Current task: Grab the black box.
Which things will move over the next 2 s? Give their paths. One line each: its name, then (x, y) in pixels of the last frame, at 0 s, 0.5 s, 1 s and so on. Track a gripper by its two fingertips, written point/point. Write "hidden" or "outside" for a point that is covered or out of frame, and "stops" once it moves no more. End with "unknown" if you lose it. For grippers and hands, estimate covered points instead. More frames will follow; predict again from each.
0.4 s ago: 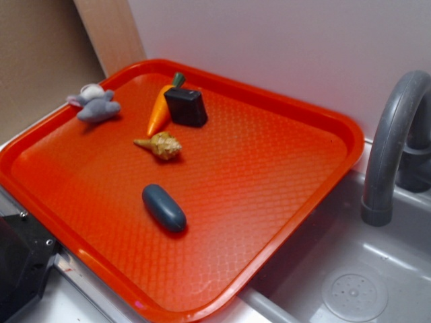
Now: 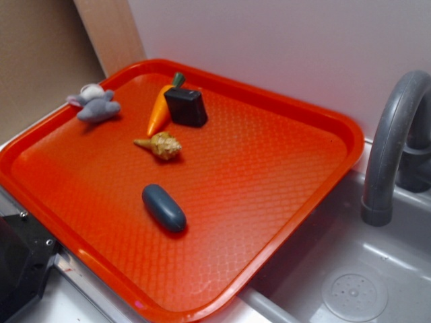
black box: (186, 108) (186, 108) (186, 108) (187, 108) (173, 87)
robot gripper: outside (119, 60)/(120, 17) (152, 103)/(166, 64) (180, 133)/(195, 100) (171, 113)/(182, 84)

